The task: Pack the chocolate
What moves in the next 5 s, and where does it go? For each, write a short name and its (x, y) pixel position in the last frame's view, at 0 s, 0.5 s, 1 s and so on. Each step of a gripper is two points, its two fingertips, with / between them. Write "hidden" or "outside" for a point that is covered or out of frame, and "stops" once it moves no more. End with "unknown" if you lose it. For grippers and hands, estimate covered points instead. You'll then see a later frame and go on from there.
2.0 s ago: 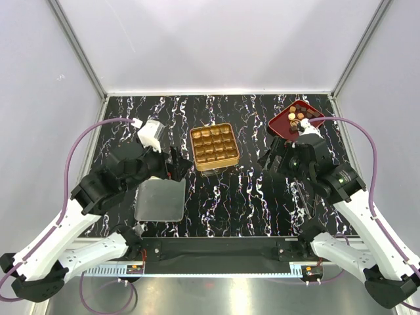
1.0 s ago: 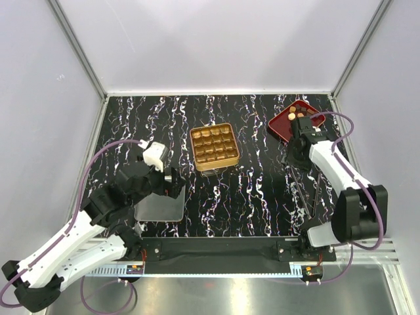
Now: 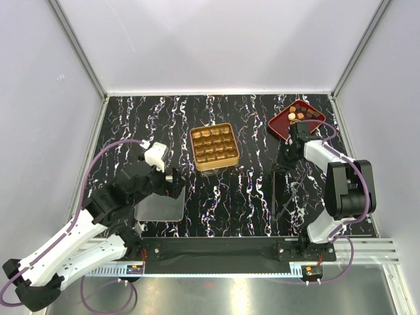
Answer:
metal tongs: (283, 194) (262, 187) (264, 184) (264, 184) (264, 184) (264, 184) (262, 184) (262, 183) (261, 181) (262, 167) (263, 158)
robot's right gripper: (273, 169)/(274, 170) (254, 163)/(254, 163) (247, 156)/(266, 158) (252, 171)/(273, 179) (254, 183)/(274, 191) (253, 184)/(273, 190) (252, 180)/(271, 186) (252, 178)/(271, 183) (252, 178)/(269, 182) (257, 169)/(270, 171) (257, 160)/(269, 161)

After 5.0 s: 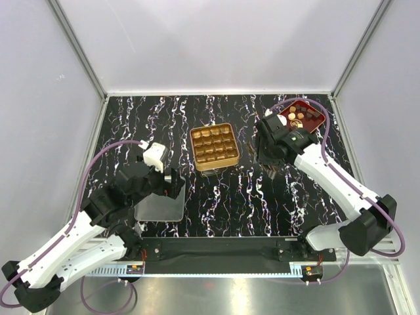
metal tongs: (261, 159) (288, 135) (302, 128) (305, 127) (305, 127) (304, 128) (286, 130) (264, 132) (243, 133) (237, 135) (236, 134)
white rectangular chocolate: (300, 127) hidden hidden (300, 127) hidden hidden hidden hidden (232, 126) (226, 130) (225, 130)
robot's left gripper: (162, 172)/(184, 180) (162, 172)/(184, 181) (179, 173)/(196, 186) (182, 175)/(200, 188) (181, 174)/(199, 186) (181, 173)/(198, 185) (178, 173)/(196, 184) (169, 172)/(188, 183) (163, 171)/(184, 181) stops
robot's right gripper: (257, 161)/(269, 162) (280, 139)/(291, 142) (298, 132)/(307, 135) (304, 131)/(311, 133) (301, 130)/(309, 132) (300, 132)/(308, 133) (299, 132)/(305, 134) (279, 128)/(284, 129) (240, 133)/(245, 133) (234, 136)/(239, 136) (231, 134)/(240, 134)

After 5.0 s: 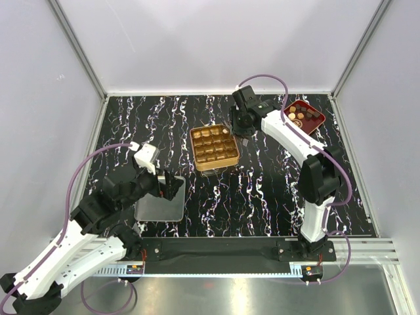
metal tongs: (236, 134) (256, 126) (290, 133) (297, 133) (295, 134) (294, 135) (293, 136) (290, 135) (282, 131) (265, 129) (242, 134)
robot's left gripper: (162, 171)/(183, 180) (164, 172)/(184, 182) (167, 176)/(186, 189) stops
robot's right gripper: (231, 134)/(240, 134) (249, 127)/(258, 128) (285, 139)/(295, 141) (295, 136)/(307, 139) (290, 136)/(302, 139) (289, 137)/(298, 138) (289, 140)/(297, 141) (291, 140)/(297, 141) (289, 134)/(295, 135) (258, 127)/(263, 127) (226, 136)/(231, 135)

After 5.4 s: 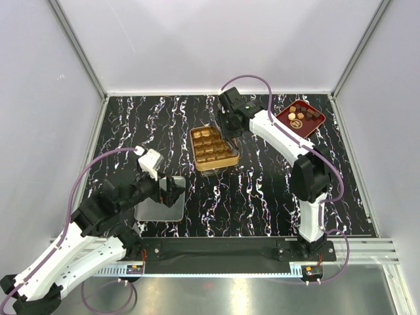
metal tongs: (225, 138) (225, 139) (228, 132) (248, 129) (271, 126) (293, 123) (292, 126) (291, 129) (293, 127) (261, 129) (224, 133)
round cream chocolate: (291, 116) (291, 116) (291, 116) hidden hidden hidden hidden hidden hidden hidden (215, 118)
robot's right gripper: (223, 138)/(228, 137) (222, 140)/(229, 138) (224, 138)/(232, 137) (259, 115)/(268, 115) (281, 119)/(292, 120) (288, 129)/(299, 130) (286, 133)/(296, 135) (287, 129)/(295, 130) (290, 130)/(297, 131) (274, 123)/(281, 124) (223, 135)/(229, 134)

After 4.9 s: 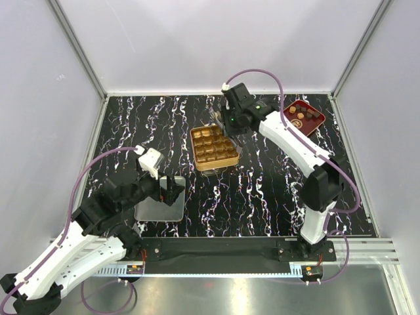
metal tongs: (226, 131) (219, 140) (218, 141) (219, 135) (233, 125) (284, 116) (298, 121) (301, 125) (301, 123) (301, 123) (305, 114)
round cream chocolate: (217, 116) (209, 128) (207, 132) stops
robot's right gripper: (225, 134)/(231, 133) (216, 144)/(222, 142) (215, 142)/(222, 140) (213, 140)/(222, 137) (223, 130)/(233, 128) (286, 117)/(296, 118) (294, 127)/(303, 128) (298, 128)/(307, 130) (297, 126)/(306, 128) (298, 126)/(307, 128) (302, 117)/(311, 118)

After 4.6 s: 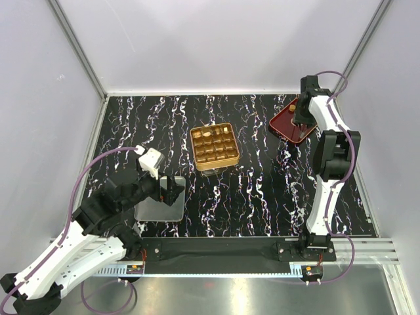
metal tongs: (301, 123) (306, 112) (305, 116) (304, 117) (304, 118) (306, 118) (302, 113) (296, 115) (293, 114) (290, 118) (286, 122)
robot's right gripper: (299, 126)/(308, 127) (302, 117)/(311, 119) (299, 121)/(308, 123) (298, 122)/(307, 125) (299, 123)/(305, 125) (298, 125)/(304, 127) (295, 117)/(304, 119) (292, 118)/(300, 120) (290, 117)/(298, 118) (291, 119)/(297, 120) (287, 128)/(293, 129)

